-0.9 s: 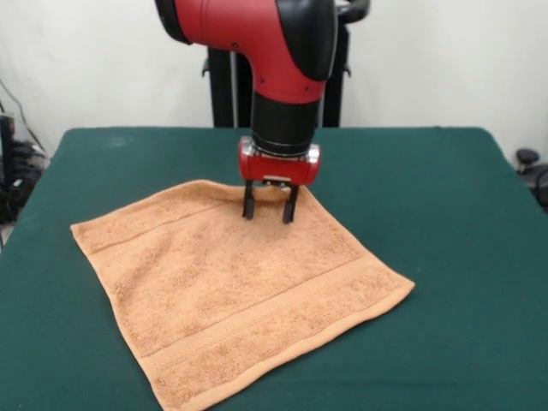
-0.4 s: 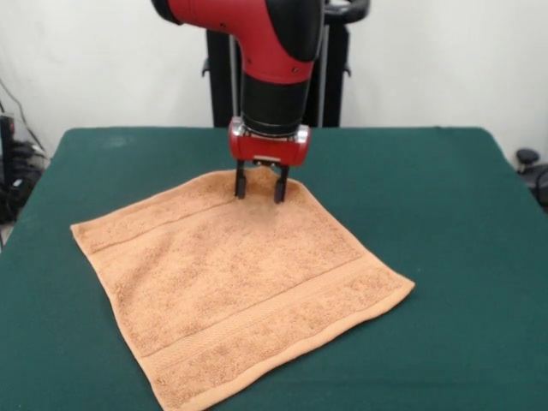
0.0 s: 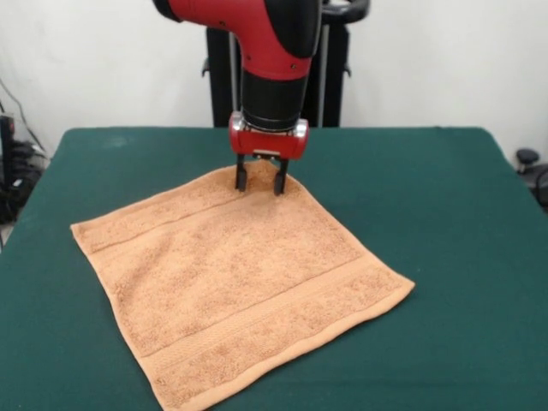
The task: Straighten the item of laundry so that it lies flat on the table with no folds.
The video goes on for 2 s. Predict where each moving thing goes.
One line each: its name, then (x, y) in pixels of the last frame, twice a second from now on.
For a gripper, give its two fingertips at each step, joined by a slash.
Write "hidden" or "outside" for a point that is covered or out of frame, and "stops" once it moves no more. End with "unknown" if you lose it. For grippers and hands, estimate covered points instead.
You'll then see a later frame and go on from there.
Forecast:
robot gripper: (241, 190)/(278, 194) (246, 182)/(283, 185) (253, 173)/(289, 176) (262, 168)/(298, 170) (283, 167)/(320, 170)

